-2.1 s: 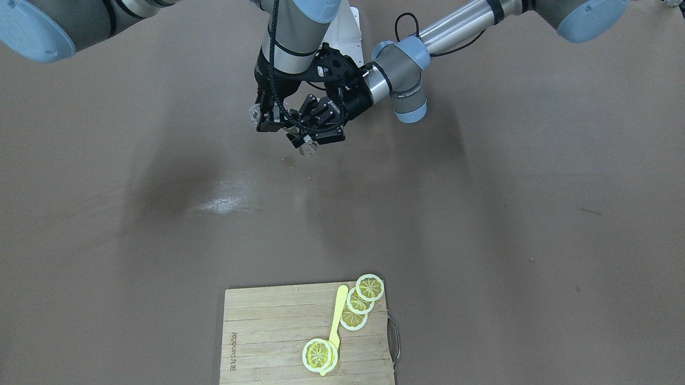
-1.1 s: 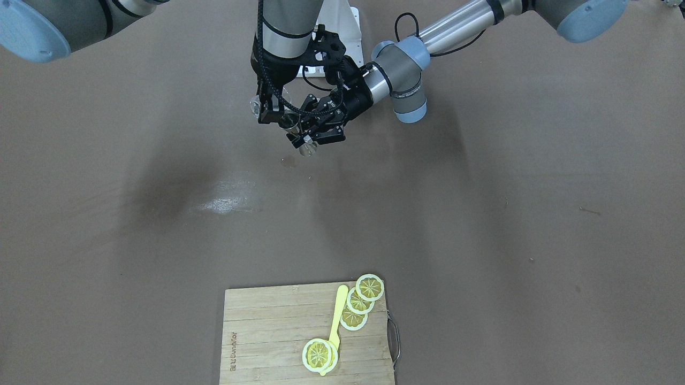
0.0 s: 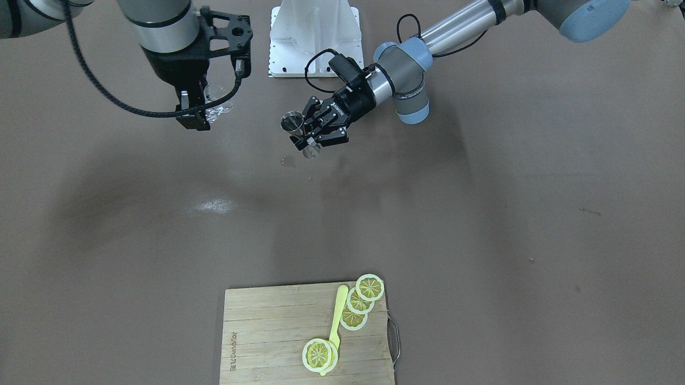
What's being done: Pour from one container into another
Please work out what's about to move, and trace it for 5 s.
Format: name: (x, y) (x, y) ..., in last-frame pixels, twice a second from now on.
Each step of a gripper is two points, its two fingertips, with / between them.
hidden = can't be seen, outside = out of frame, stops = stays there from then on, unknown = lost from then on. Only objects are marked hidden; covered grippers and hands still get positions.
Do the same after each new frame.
clear glass measuring cup: (209, 106) (130, 142) (52, 178) (7, 199) (0, 206) (1, 215) (2, 222) (10, 225) (27, 222) (44, 220) (62, 215)
steel jigger: (301, 136) (310, 147) (320, 158) (335, 176) (356, 193) (374, 201) (394, 203) (411, 200) (419, 200) (427, 199) (437, 196)
robot's left gripper: (296, 148)/(292, 142) (303, 157)/(298, 151) (315, 172)/(309, 166) (329, 190)/(322, 184) (356, 211)/(349, 205) (374, 222)/(367, 216) (393, 220)/(385, 215) (410, 214)/(402, 208) (412, 212)/(404, 206) (419, 214)/(410, 209) (440, 218)/(429, 215)
robot's right gripper: (205, 105)/(205, 128) (133, 133)/(131, 157) (54, 173)/(50, 199) (15, 191)/(11, 215) (8, 198)/(4, 220) (7, 204)/(2, 226) (11, 211)/(3, 235) (16, 215)/(6, 240) (31, 215)/(19, 240) (62, 217)/(49, 239) (81, 213)/(67, 234)

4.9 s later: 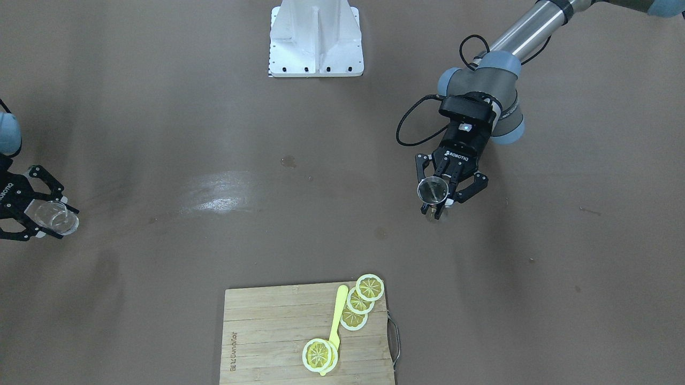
clear glass measuring cup: (56, 218) (79, 206) (101, 194) (107, 194) (122, 199) (134, 204) (139, 206) (144, 209) stops
steel jigger: (433, 199) (445, 190) (456, 181) (456, 170) (461, 163) (465, 159) (465, 161) (465, 164) (463, 166) (459, 166) (453, 165)
robot's left gripper: (434, 218)/(423, 214) (450, 212)/(439, 210) (459, 199)/(448, 197) (459, 186)/(448, 186) (465, 178)/(455, 178) (469, 173)/(459, 174) (470, 171)/(461, 173) (472, 174)/(463, 176) (470, 178)/(461, 180) (465, 178)/(457, 180) (458, 175)/(449, 177)
robot's right gripper: (75, 214)/(61, 235) (100, 205)/(87, 224) (118, 192)/(105, 209) (123, 192)/(110, 209) (137, 195)/(125, 212) (148, 201)/(136, 218) (155, 205)/(143, 223) (159, 196)/(137, 228) (162, 193)/(140, 225) (158, 188)/(134, 222) (123, 194)/(90, 231)

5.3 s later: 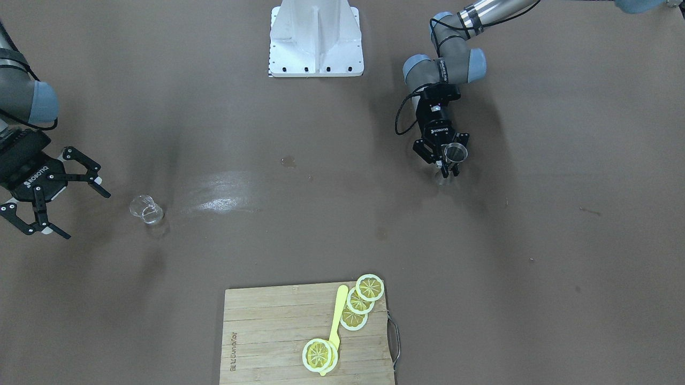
robot's left gripper: (456, 175)/(448, 177) (455, 175)/(447, 176) (455, 175)/(447, 177) (458, 175)/(444, 177) (462, 172)/(439, 175) (466, 164)/(429, 169) (467, 153)/(430, 157) (475, 137)/(436, 140) (481, 123)/(440, 126) (473, 117)/(430, 122) (469, 145)/(420, 146)
robot's right gripper: (107, 199)/(70, 236) (77, 205)/(31, 238) (22, 209)/outside outside outside outside outside outside outside outside outside

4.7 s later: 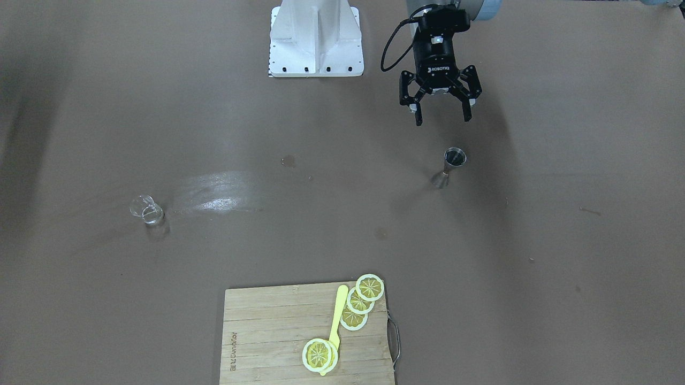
robot's left gripper: (468, 123)/(423, 127) (481, 174)/(428, 172) (515, 235)/(463, 225) (583, 264)/(533, 247) (658, 247)/(615, 235) outside/(663, 180) outside/(670, 140) outside/(678, 130) outside outside outside

